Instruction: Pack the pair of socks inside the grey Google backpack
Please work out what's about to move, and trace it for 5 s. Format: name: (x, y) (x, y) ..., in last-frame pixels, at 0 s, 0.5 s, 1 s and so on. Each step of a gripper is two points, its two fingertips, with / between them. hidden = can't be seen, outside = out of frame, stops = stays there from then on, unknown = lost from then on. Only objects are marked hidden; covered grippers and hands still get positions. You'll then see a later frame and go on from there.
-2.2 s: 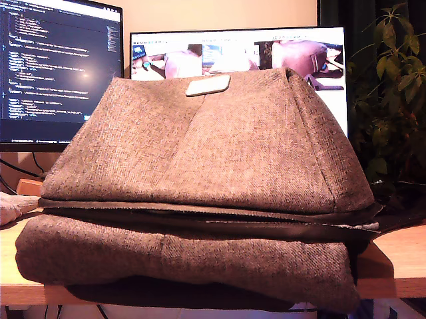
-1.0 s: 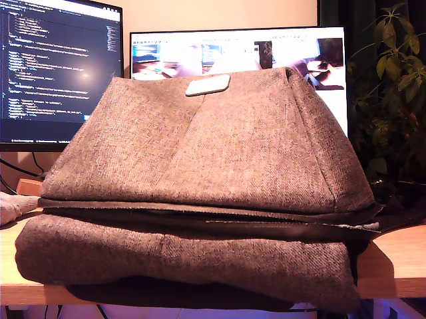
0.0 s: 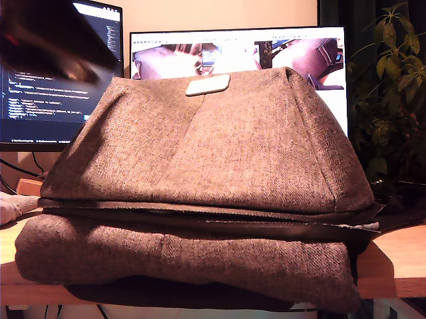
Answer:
grey backpack: (200, 189) (202, 189) (206, 188) (224, 180) (242, 171) (253, 166) (252, 166) (251, 166) (248, 163) (245, 161) (239, 151)
left gripper: (118, 66)/(97, 82) (151, 99)/(127, 108) (162, 106)/(148, 111) (176, 74)/(164, 78) (189, 42)/(179, 46) (198, 24)/(189, 26) (197, 25)/(188, 27) (195, 24)/(185, 27) (184, 18)/(171, 21) (174, 12)/(158, 15) (131, 9)/(118, 11)
right gripper: outside outside outside outside outside (301, 68)/(306, 85) (243, 78)/(247, 113) (198, 83)/(202, 132) (208, 73)/(213, 113) (217, 63)/(223, 93) (231, 31)/(235, 50)

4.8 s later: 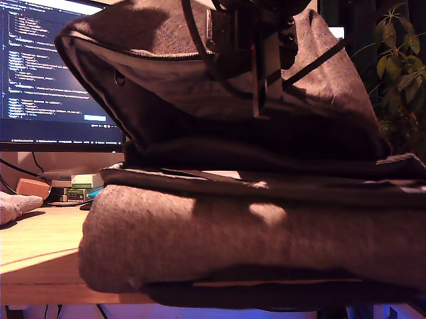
grey backpack: (243, 159) (233, 142) (225, 138) (221, 138) (220, 138) (220, 138) (220, 138) (218, 138) (209, 134) (200, 123) (202, 120)
pair of light grey socks: (12, 207) (12, 207) (12, 207) (12, 207) (12, 207) (11, 207) (10, 207) (11, 206) (37, 148) (57, 73) (49, 44)
left gripper: (168, 8)/(150, 12) (86, 20)/(75, 17) (48, 72)/(25, 60) (9, 141)/(0, 137) (16, 165)/(0, 166) (16, 199)/(0, 198) (8, 211)/(0, 210) (3, 204)/(0, 205) (43, 146)/(35, 146) (68, 67)/(60, 69) (64, 38)/(55, 39)
right gripper: (223, 56)/(230, 81) (238, 5)/(241, 19) outside outside outside outside outside outside outside outside outside

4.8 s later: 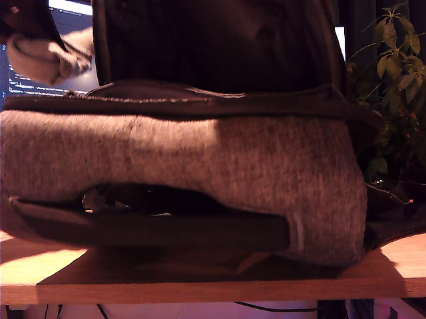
grey backpack: (200, 122) (206, 116) (205, 118) (202, 120) (202, 121) (201, 118) (199, 114) (201, 115) (204, 114) (204, 115) (202, 124)
pair of light grey socks: (52, 57) (45, 24) (66, 6) (140, 38) (200, 53) (218, 54) (203, 56) (206, 66) hidden hidden hidden
left gripper: (69, 53)/(61, 53) (55, 16)/(47, 17) outside (168, 32)/(160, 36) (200, 35)/(191, 40) (218, 42)/(208, 46) (207, 47)/(189, 50) (216, 46)/(177, 52) (207, 34)/(155, 47) (155, 37)/(117, 48) (118, 35)/(92, 44)

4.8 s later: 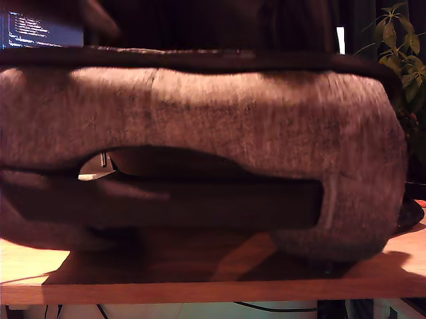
grey backpack: (204, 115) (201, 133) (199, 151) (197, 173) (193, 185) (192, 190) stops
left gripper: (118, 35)/(92, 44) outside outside outside outside outside outside (88, 24)/(78, 25) (69, 33)/(61, 34) (50, 21)/(42, 22) outside
right gripper: outside outside outside (213, 56)/(214, 66) (263, 69)/(256, 76) (270, 48)/(264, 52) (293, 26)/(288, 29) (310, 10)/(304, 13) outside outside outside

